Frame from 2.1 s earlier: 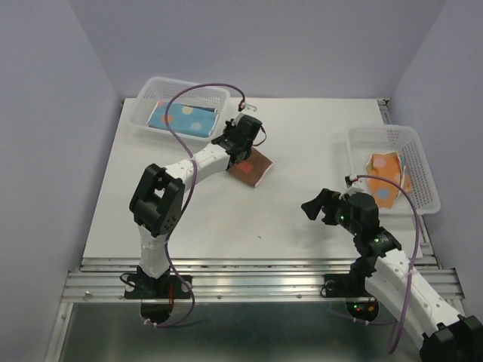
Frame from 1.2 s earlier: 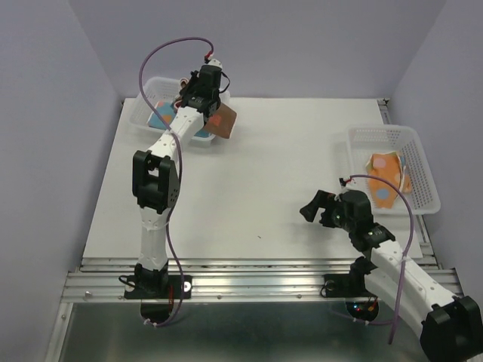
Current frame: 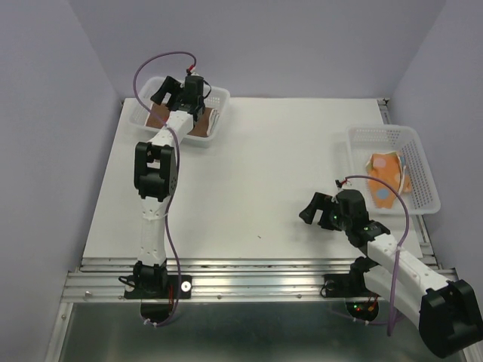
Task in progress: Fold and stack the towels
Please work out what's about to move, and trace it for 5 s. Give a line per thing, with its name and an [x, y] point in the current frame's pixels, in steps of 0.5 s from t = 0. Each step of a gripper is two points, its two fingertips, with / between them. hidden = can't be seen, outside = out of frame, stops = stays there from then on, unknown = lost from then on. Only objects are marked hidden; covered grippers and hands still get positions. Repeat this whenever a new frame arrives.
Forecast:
orange polka-dot towel: [387, 178] [387, 178] [387, 178] [387, 178] [387, 178] [386, 172] [368, 148] [313, 157] [291, 205] [287, 214] [285, 213]
robot's left gripper: [151, 99]/[169, 108] [158, 85]/[185, 84] [197, 175]/[221, 170] [196, 177]/[219, 171] [195, 175]/[218, 169] [195, 177]/[217, 170] [190, 177]/[213, 169] [190, 177]/[212, 169] [198, 183]/[220, 176] [230, 218]/[250, 216] [258, 220]/[258, 220]
robot's right gripper: [299, 214]/[319, 218] [301, 210]/[321, 214] [307, 203]/[327, 208] [337, 157]/[361, 171] [389, 166]/[409, 184] [386, 181]/[386, 181] [391, 133]/[391, 133] [336, 135]/[353, 137] [310, 163]/[331, 167] [283, 220]/[307, 220] [288, 230]/[311, 234]

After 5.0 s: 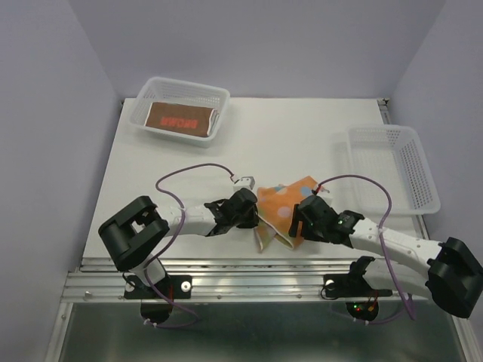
orange polka-dot towel: [285, 213] [279, 208] [270, 204] [261, 200] [260, 200] [260, 199] [255, 201] [245, 206] [243, 211] stops
robot's left gripper: [257, 220]/[257, 220] [249, 199]/[249, 199] [216, 150]/[216, 150] [226, 218]/[251, 220] [205, 196]/[229, 188] [222, 200]/[244, 195] [214, 200]/[232, 189] [202, 210]/[220, 197] [192, 217]/[211, 202] [187, 217]/[205, 202] [179, 206]/[198, 190]
robot's right gripper: [290, 231]/[311, 235] [298, 211]/[298, 211] [298, 142]/[298, 142] [293, 204]/[319, 202] [268, 212]/[291, 209] [275, 202]/[298, 203] [288, 205]/[309, 212] [286, 201]/[305, 211] [303, 215]/[319, 230] [302, 210]/[321, 222] [290, 192]/[311, 199]

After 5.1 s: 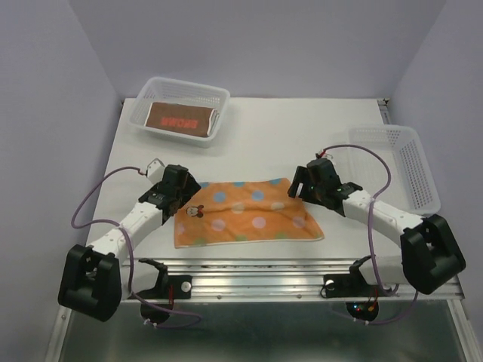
orange polka-dot towel: [243, 213] [238, 214] [231, 215] [231, 215] [231, 215] [239, 213] [249, 210] [251, 205] [256, 192] [260, 187] [257, 188]
robot's left gripper: [176, 203]/[194, 186] [178, 202]/[197, 187] [179, 203]/[198, 188] [185, 201]/[203, 186] [186, 200]/[204, 186] [186, 199]/[204, 185] [186, 198]/[204, 184] [190, 201]/[208, 188] [204, 202]/[223, 190] [229, 224]/[249, 214] [198, 222]/[216, 206]
robot's right gripper: [290, 191]/[308, 196] [289, 189]/[289, 189] [240, 224]/[258, 218] [250, 203]/[273, 199] [273, 215]/[279, 214] [303, 197]/[305, 197] [300, 188]/[324, 194] [284, 193]/[307, 199] [280, 155]/[301, 158] [259, 140]/[278, 139] [253, 173]/[275, 167]

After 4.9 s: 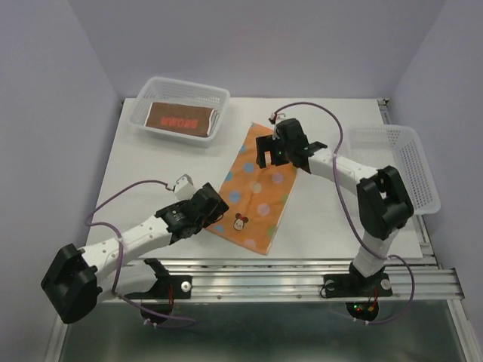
orange polka-dot towel: [257, 188] [257, 188] [257, 188] [257, 188] [258, 189] [257, 192] [259, 183] [262, 176] [264, 171] [267, 168] [269, 168]
robot's left gripper: [204, 219]/[224, 204] [196, 227]/[209, 216] [208, 222]/[208, 222] [208, 219]/[208, 219] [207, 220]/[207, 220] [201, 219]/[201, 219] [201, 201]/[201, 201] [230, 154]/[230, 154] [242, 133]/[242, 133] [250, 129]/[250, 129] [252, 133]/[258, 131]
robot's right gripper: [256, 162]/[278, 157] [260, 202]/[283, 197] [268, 202]/[292, 200] [253, 252]/[273, 237] [255, 256]/[264, 248] [256, 258]/[256, 258] [255, 243]/[255, 243] [283, 191]/[283, 191] [293, 169]/[293, 169] [293, 166]/[293, 166] [296, 161]/[300, 161]

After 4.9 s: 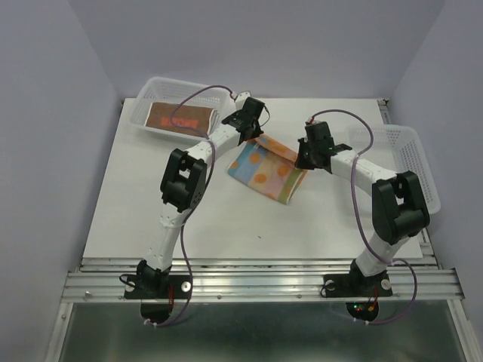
orange polka-dot towel: [269, 168] [269, 167] [269, 165] [269, 165] [269, 165] [269, 165] [267, 173] [263, 194] [269, 192] [268, 189] [271, 182]
robot's left gripper: [254, 133]/[254, 133] [246, 135]/[267, 131] [224, 162]/[246, 157] [223, 170]/[242, 166] [223, 170]/[238, 167] [231, 168]/[233, 167] [228, 173]/[228, 173] [221, 191]/[221, 191] [229, 172]/[229, 172] [239, 155]/[239, 155] [254, 141]/[254, 141]
robot's right gripper: [297, 164]/[298, 164] [300, 150]/[313, 153] [287, 185]/[299, 188] [279, 189]/[290, 191] [280, 189]/[291, 192] [283, 193]/[290, 195] [282, 198]/[283, 198] [278, 226]/[278, 226] [283, 220]/[283, 220] [289, 206]/[289, 206] [303, 189]/[303, 189]

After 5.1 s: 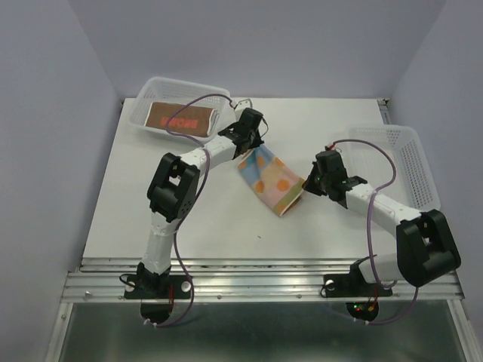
orange polka-dot towel: [272, 180] [272, 180] [272, 180] [272, 180] [272, 180] [272, 179] [265, 182] [259, 177] [253, 176] stops
robot's left gripper: [256, 140]/[256, 140] [249, 142]/[268, 138] [238, 143]/[261, 142] [242, 151]/[262, 159] [244, 149]/[259, 156] [257, 155]/[257, 155] [241, 162]/[241, 162] [235, 152]/[235, 152] [232, 148]/[237, 150] [218, 152]/[238, 158] [223, 156]/[238, 159]
robot's right gripper: [305, 185]/[305, 185] [302, 181]/[313, 186] [295, 185]/[315, 194] [296, 187]/[315, 194] [295, 190]/[315, 196] [296, 187]/[316, 194] [292, 175]/[308, 178] [294, 170]/[309, 173] [293, 175]/[309, 179] [292, 177]/[308, 182] [288, 181]/[305, 186]

